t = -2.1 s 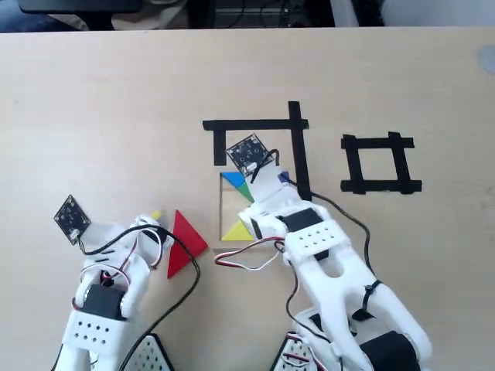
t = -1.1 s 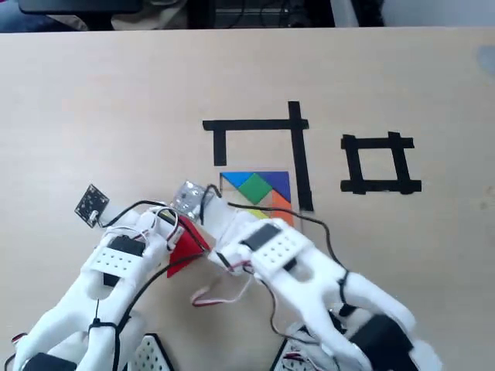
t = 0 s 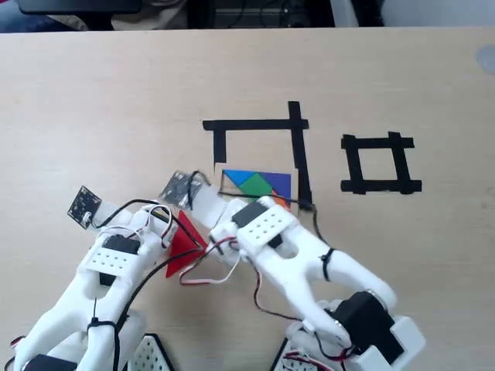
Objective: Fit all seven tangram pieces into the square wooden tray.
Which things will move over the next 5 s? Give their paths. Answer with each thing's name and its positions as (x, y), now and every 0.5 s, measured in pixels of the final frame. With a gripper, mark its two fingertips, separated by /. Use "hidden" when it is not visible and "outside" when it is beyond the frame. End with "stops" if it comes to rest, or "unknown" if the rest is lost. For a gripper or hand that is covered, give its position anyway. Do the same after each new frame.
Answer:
left gripper: (159, 216)/(163, 221) (139, 223)/(142, 229) (94, 248)/(94, 254) (94, 248)/(94, 254) (121, 236)/(120, 242) (132, 234)/(131, 240) (140, 234)/(139, 240) (117, 240)/(117, 247) (85, 255)/(88, 259) (53, 272)/(59, 273) (42, 279)/(49, 279)
right gripper: (227, 247)/(233, 240) (224, 249)/(230, 242) (212, 249)/(217, 241) (210, 257)/(214, 250) (208, 255)/(212, 247) (218, 249)/(222, 242) (219, 245)/(223, 237) (231, 245)/(235, 237) (219, 246)/(224, 239) (199, 248)/(205, 240) (179, 246)/(189, 237)

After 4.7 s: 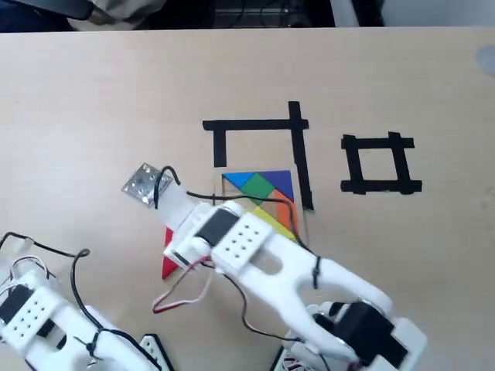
large red triangle: (177, 244) (177, 244) (177, 244) (177, 244) (177, 244) (163, 228) (160, 225) hidden (160, 225) (168, 222) hidden
right gripper: (191, 248)/(198, 241) (172, 245)/(183, 234) (164, 243)/(177, 230) (174, 241)/(186, 228) (183, 240)/(193, 226) (165, 218)/(177, 204) (146, 217)/(159, 202) (148, 239)/(161, 224) (143, 247)/(158, 229) (144, 245)/(159, 225) (147, 233)/(166, 213)

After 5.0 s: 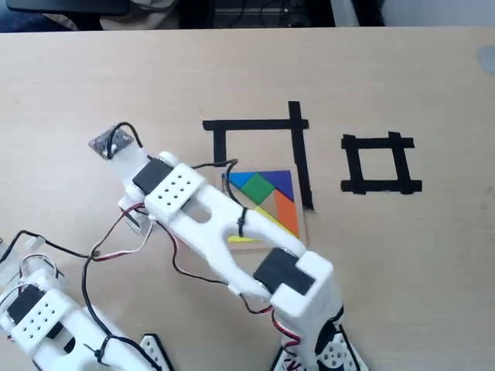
large red triangle: hidden (176, 218) (176, 218) (176, 218) (176, 218) (176, 218) (176, 218) (178, 222) (181, 231) (183, 233) (185, 234)
right gripper: (147, 233)/(166, 213) (160, 236)/(177, 213) (158, 232)/(176, 209) (157, 230)/(175, 207) (157, 230)/(175, 207) (158, 230)/(175, 207) (158, 230)/(175, 207) (159, 229)/(175, 207) (160, 226)/(177, 205) (163, 227)/(179, 206) (165, 229)/(181, 207)

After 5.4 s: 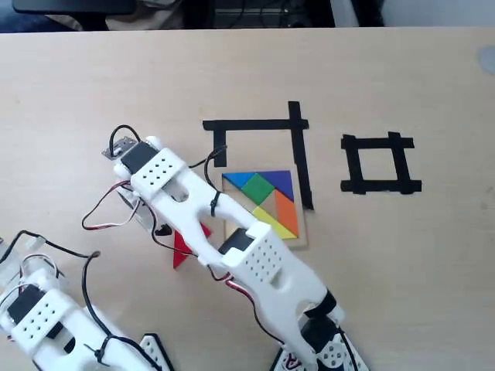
large red triangle: (186, 234) (186, 234) (186, 234) (186, 234) (186, 234) (186, 234) (185, 228) (183, 218) (183, 214) (183, 213) (171, 212)
left gripper: (47, 278)/(54, 278) (48, 278)/(55, 278) (49, 278)/(56, 278) (49, 278)/(56, 278) (53, 277)/(60, 276) (58, 275)/(65, 273) stops
right gripper: (166, 230)/(183, 208) (216, 164)/(238, 149) (346, 169)/(372, 162) (334, 197)/(361, 191) (279, 219)/(301, 208) (223, 240)/(238, 224) (196, 240)/(207, 221) (189, 226)/(198, 208) (192, 222)/(199, 203) (200, 222)/(208, 205) (190, 216)/(198, 199)

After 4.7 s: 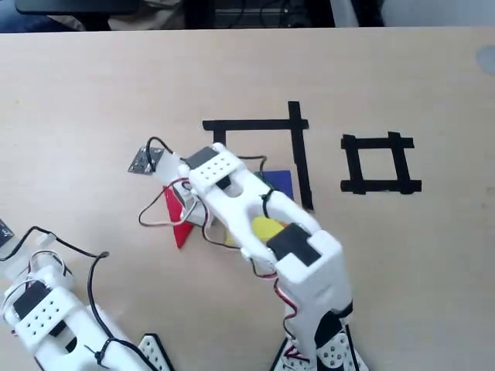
large red triangle: (183, 213) (164, 211) (164, 211) (163, 215) (163, 219) (163, 221) (163, 221) (163, 221) (164, 220) (180, 222) (193, 229)
left gripper: (60, 274)/(67, 272) (60, 274)/(67, 272) (60, 274)/(67, 272) (60, 274)/(67, 272) (60, 274)/(67, 272) (85, 253)/(99, 249) (114, 230)/(133, 224) (126, 228)/(143, 223) (131, 214)/(147, 209) (159, 211)/(175, 209) (187, 216)/(203, 216)
right gripper: (203, 223)/(211, 206) (182, 211)/(189, 195) (171, 196)/(183, 182) (163, 203)/(176, 188) (158, 207)/(171, 192) (207, 167)/(222, 158) (281, 156)/(296, 150) (309, 173)/(324, 167) (309, 177)/(325, 172) (311, 184)/(326, 179) (316, 189)/(331, 183)

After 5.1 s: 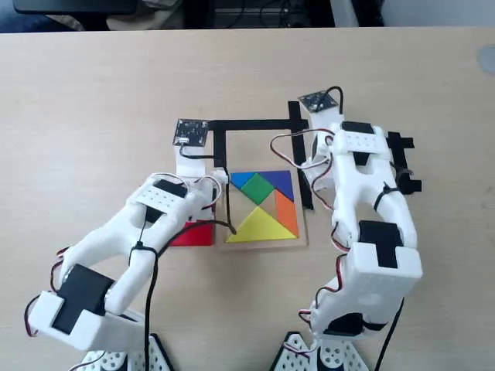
large red triangle: (196, 230) (196, 230) (196, 230) (199, 231) (204, 240) (209, 259) (210, 263) (210, 263) (211, 262) stops
left gripper: (193, 217)/(208, 217) (151, 218)/(166, 218) (145, 233)/(160, 234) (158, 240)/(172, 242) (175, 245)/(190, 247) (190, 252)/(206, 254) (190, 249)/(204, 254) (181, 259)/(189, 269) (188, 269)/(197, 281) (199, 272)/(209, 284) (208, 272)/(219, 284)

